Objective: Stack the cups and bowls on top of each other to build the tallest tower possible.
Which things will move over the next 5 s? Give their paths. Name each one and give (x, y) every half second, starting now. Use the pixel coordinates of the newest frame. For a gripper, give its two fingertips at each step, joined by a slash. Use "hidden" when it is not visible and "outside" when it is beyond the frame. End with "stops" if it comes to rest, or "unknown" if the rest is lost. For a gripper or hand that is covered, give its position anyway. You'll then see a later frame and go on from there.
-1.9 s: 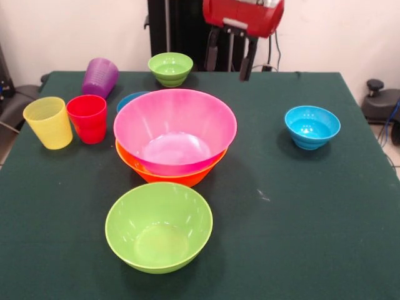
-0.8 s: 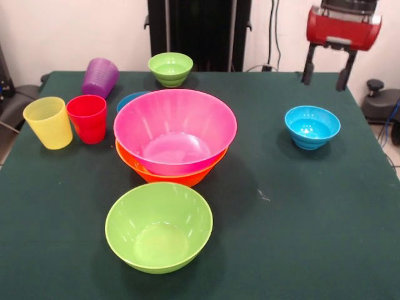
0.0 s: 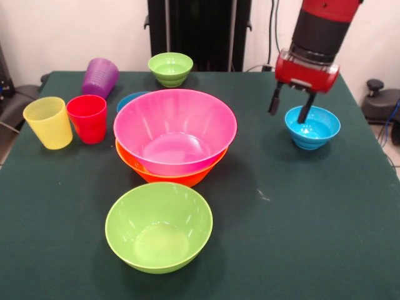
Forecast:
gripper: (309, 119)/(287, 112) (286, 126)/(266, 119) (280, 130)/(261, 122) (285, 135)/(265, 127) (296, 128)/(274, 121) (310, 127)/(286, 121) (321, 125)/(297, 121) (324, 125)/(301, 121) (320, 125)/(297, 120) (316, 123)/(294, 118) (312, 121)/(290, 117)

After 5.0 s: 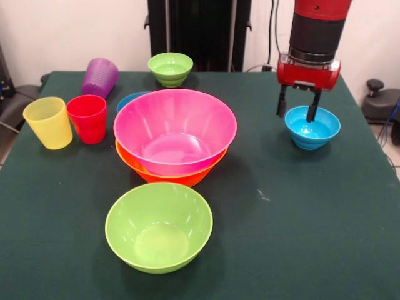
small blue bowl: (312, 127) (312, 127) (311, 127) (299, 125) (294, 123) (299, 127) (316, 132) (340, 140) (360, 148) (352, 155) (336, 122)
gripper: (309, 122)/(287, 117) (297, 125)/(277, 120) (289, 126)/(270, 122) (284, 129)/(265, 124) (284, 131)/(265, 126) (286, 135)/(268, 131) (309, 140)/(290, 138) (333, 143)/(312, 142) (333, 143)/(333, 143) (324, 147)/(324, 147) (312, 127)/(312, 127)

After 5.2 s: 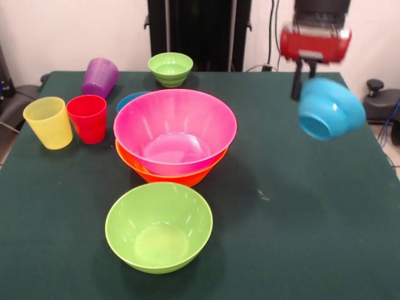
small blue bowl: (330, 109) (296, 54) (254, 29) (208, 63) (179, 119) (170, 135) (164, 139) stops
gripper: (302, 102)/(302, 102) (265, 27)/(265, 27) (227, 9)/(227, 9) (167, 65)/(167, 65) (157, 110)/(157, 110) (183, 127)/(159, 121) (187, 128)/(163, 122) (189, 127)/(164, 121) (192, 125)/(166, 119) (188, 116)/(160, 109) (155, 106)/(126, 100)

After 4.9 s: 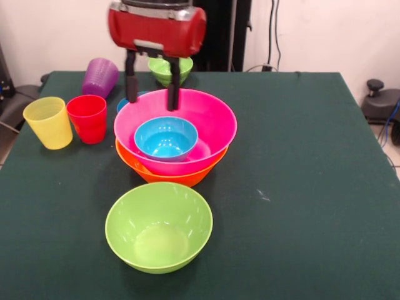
gripper: (170, 110)/(141, 104) (110, 94)/(80, 88) (60, 78)/(30, 72) (23, 69)/outside (37, 74)/(10, 67) (75, 91)/(49, 85) (94, 101)/(70, 97) (96, 102)/(71, 98) (96, 103)/(71, 99) (106, 108)/(81, 104) (108, 110)/(83, 106)

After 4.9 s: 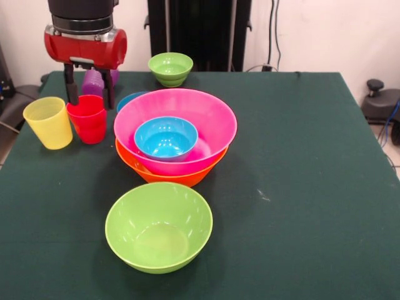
red cup: (88, 119) (88, 119) (88, 119) (88, 119) (88, 119) (88, 119) (88, 119) (88, 119) (88, 119) (88, 116) (89, 107)
gripper: (108, 109)/(83, 105) (108, 118)/(83, 115) (121, 135)/(97, 132) (130, 136)/(106, 134) (119, 128)/(96, 126) (112, 108)/(88, 105) (94, 92)/(71, 89) (90, 93)/(68, 89) (103, 99)/(83, 95) (108, 100)/(89, 97) (113, 101)/(95, 98)

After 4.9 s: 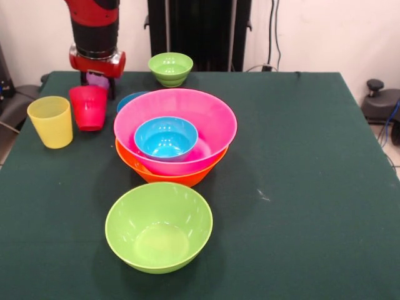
red cup: (89, 107) (92, 106) (83, 107) (76, 105) (74, 105) stops
gripper: (112, 100)/(94, 97) (117, 103)/(99, 100) (102, 99)/(84, 95) (70, 88)/(51, 82) (75, 100)/(55, 94) (81, 105)/(61, 100) (83, 107)/(63, 102) (82, 116)/(62, 111) (82, 130)/(62, 126) (75, 134)/(74, 134) (68, 133)/(68, 133)

